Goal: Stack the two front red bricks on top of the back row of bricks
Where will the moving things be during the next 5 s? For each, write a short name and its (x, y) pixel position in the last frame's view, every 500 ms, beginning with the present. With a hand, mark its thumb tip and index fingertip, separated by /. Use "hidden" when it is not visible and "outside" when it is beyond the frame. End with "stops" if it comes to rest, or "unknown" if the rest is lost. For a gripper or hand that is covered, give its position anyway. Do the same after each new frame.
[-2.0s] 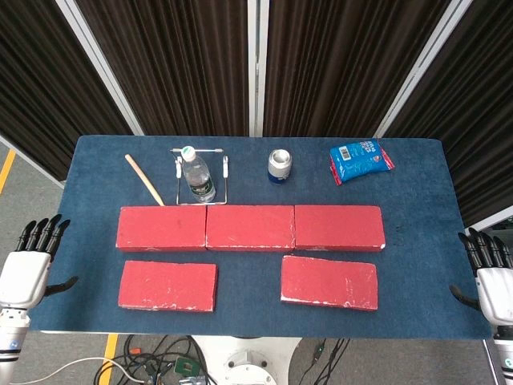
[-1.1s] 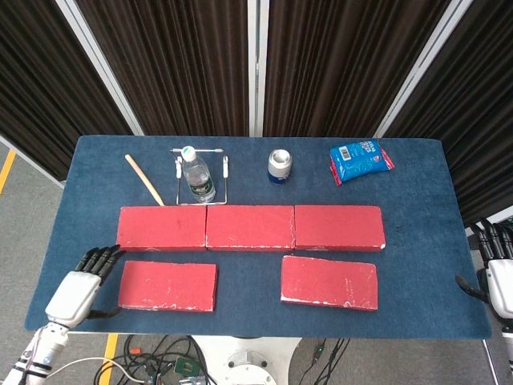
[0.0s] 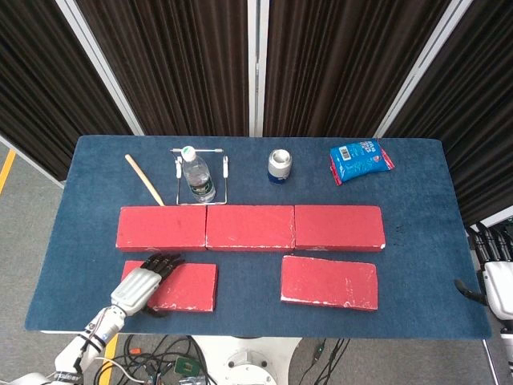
red brick: (168, 286) (168, 286) (168, 286) (168, 285) (167, 270) (174, 239) (183, 228) (186, 225) (191, 225) (195, 225) (196, 223)
left robot hand: (166, 314)/(185, 260) (170, 313)/(188, 260) (177, 313)/(195, 260) (178, 310)/(196, 257) (178, 297)/(194, 242) (185, 265)/(201, 210) (194, 251)/(209, 199) (197, 248)/(213, 197) (202, 247)/(217, 197) (206, 247)/(223, 197) (207, 246)/(223, 196)
right robot hand: (455, 280)/(467, 228) (458, 279)/(470, 227) (459, 279)/(472, 228) (464, 278)/(478, 227) (468, 275)/(485, 224) (470, 269)/(490, 217) stops

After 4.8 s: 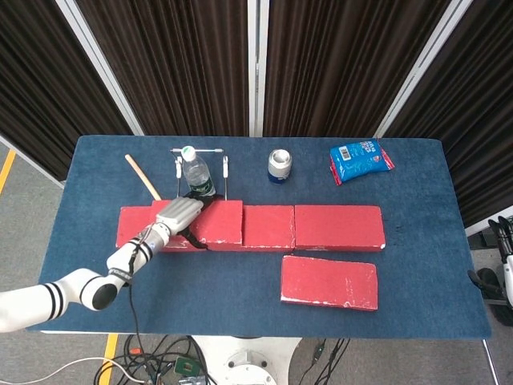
left robot hand: (207, 246)/(224, 197) (207, 245)/(222, 196) (207, 245)/(223, 196) (206, 245)/(223, 196) (205, 244)/(223, 195) (201, 242)/(218, 190) (154, 256)/(164, 201) (104, 272)/(105, 213) (87, 277)/(80, 218) (82, 276)/(74, 218) (83, 275)/(74, 217)
right robot hand: (468, 271)/(488, 220) (468, 269)/(488, 219) (470, 269)/(491, 219) (470, 271)/(492, 220) (471, 270)/(492, 220) (474, 272)/(495, 221) (435, 280)/(442, 227) (387, 294)/(377, 240) (351, 317)/(328, 265) (347, 314)/(326, 261) (345, 311)/(324, 260)

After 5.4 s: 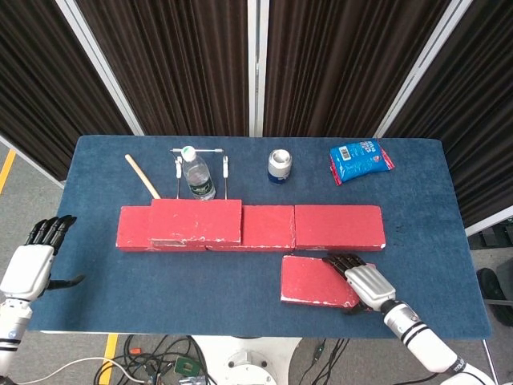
red brick: (329, 282) (329, 282) (327, 278) (323, 244) (311, 217) (298, 218) (294, 222) (291, 222) stops
right robot hand: (344, 310)/(322, 259) (341, 309)/(321, 257) (339, 304)/(322, 251) (338, 270)/(319, 216) (325, 241)/(303, 190) (312, 240)/(290, 191) (308, 243)/(285, 195) (306, 243)/(283, 194) (304, 243)/(282, 195) stops

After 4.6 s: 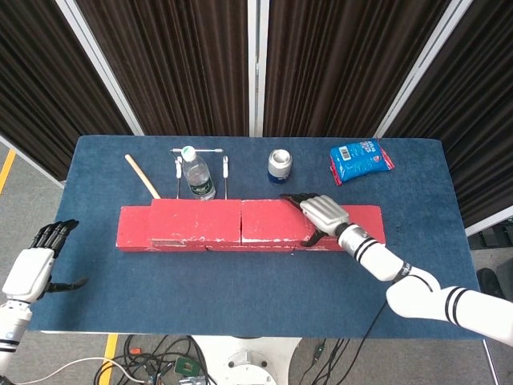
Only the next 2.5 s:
right robot hand: (301, 244)/(280, 196) (300, 245)/(279, 196) (300, 246)/(279, 196) (307, 245)/(286, 194) (353, 248)/(338, 192) (407, 255)/(404, 196)

